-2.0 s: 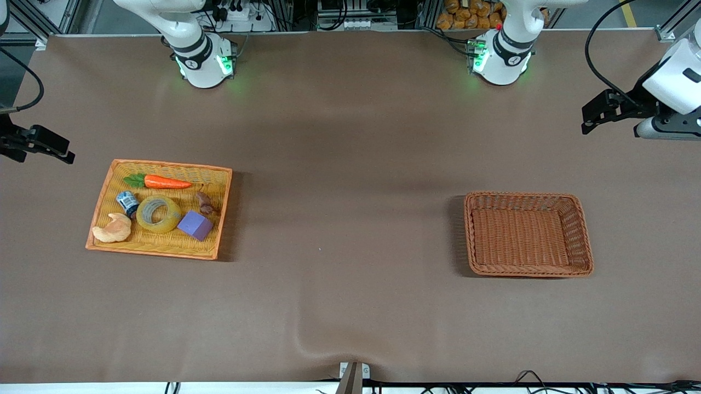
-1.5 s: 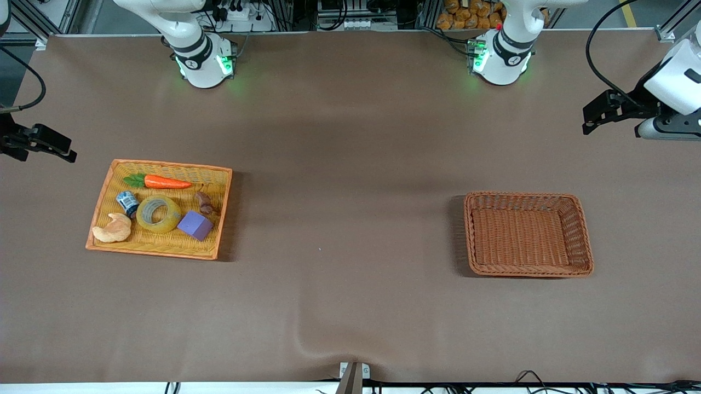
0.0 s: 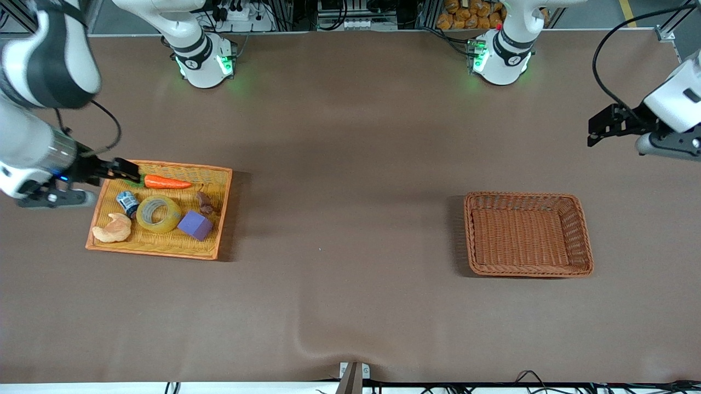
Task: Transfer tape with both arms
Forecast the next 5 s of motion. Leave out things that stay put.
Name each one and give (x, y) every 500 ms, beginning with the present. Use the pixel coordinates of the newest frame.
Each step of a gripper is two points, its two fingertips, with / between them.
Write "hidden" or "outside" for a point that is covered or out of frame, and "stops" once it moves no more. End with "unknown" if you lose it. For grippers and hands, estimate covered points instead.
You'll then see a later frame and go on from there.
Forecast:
yellow tape roll: (159, 214) (159, 214) (159, 214) hidden hidden hidden hidden (313, 209) (355, 204) (365, 207) (363, 209)
robot's left gripper: (590, 144)/(638, 151) (575, 161)/(619, 168) (565, 169)/(606, 173) (561, 179)/(602, 182) (562, 181)/(603, 184) (557, 176)/(598, 179) (557, 165)/(596, 167) (606, 184)/(644, 180) (527, 205)/(562, 200) (459, 209)/(492, 209) (454, 222)/(486, 220)
robot's right gripper: (98, 182)/(136, 179) (136, 201)/(167, 189) (151, 208)/(176, 192) (155, 214)/(179, 199) (166, 211)/(173, 207) (141, 203)/(147, 199) (210, 196)/(218, 192) (328, 207)/(336, 205) (378, 200)/(385, 199) (372, 205)/(382, 204) (342, 217)/(373, 214)

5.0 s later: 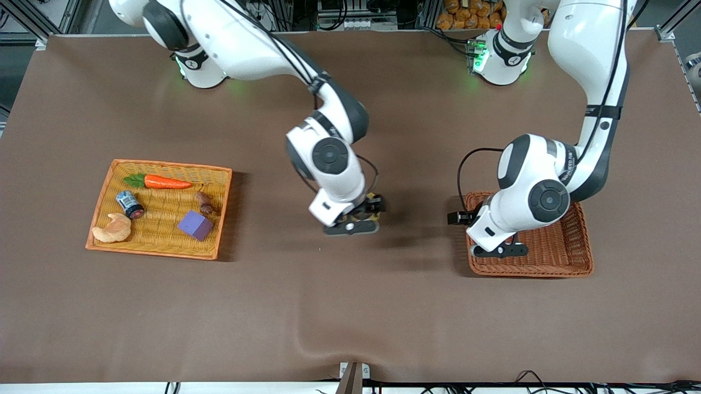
yellow tape roll: (363, 209) (363, 209) (363, 209) (363, 209) (363, 209) (358, 211) (365, 210) (451, 236) (496, 248) (508, 238) (518, 234)
robot's left gripper: (455, 222)/(486, 220) (413, 211)/(444, 207) (374, 193)/(403, 192) (367, 199)/(395, 199) (359, 208)/(385, 204) (368, 209)/(374, 208) (377, 207)/(384, 204) (461, 228)/(467, 223) (505, 238)/(508, 232) (510, 226)/(514, 220) (520, 223)/(523, 217)
robot's right gripper: (343, 217)/(374, 214) (262, 223)/(300, 222) (150, 197)/(190, 196) (77, 153)/(119, 154) (21, 145)/(63, 146) (26, 144)/(69, 144) (22, 145)/(67, 145) (21, 145)/(66, 145) (24, 146)/(68, 147) (19, 146)/(64, 147) (14, 146)/(60, 147)

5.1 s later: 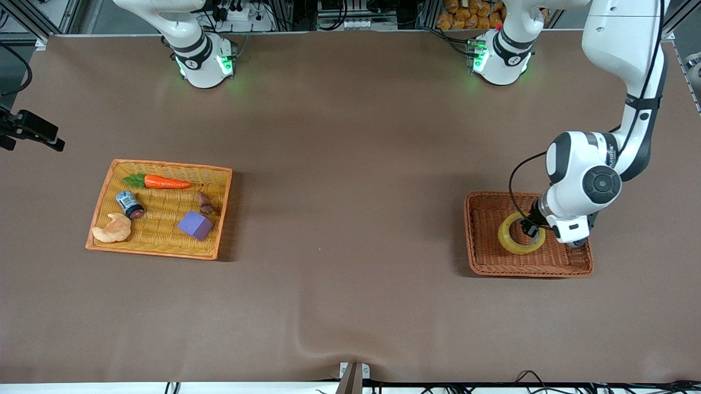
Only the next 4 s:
robot's left gripper: (525, 224)/(527, 218) (530, 231)/(539, 213) (537, 228)/(559, 208) (542, 211)/(575, 199) (567, 168)/(612, 168) (580, 137)/(627, 141) (595, 120)/(645, 125) stops

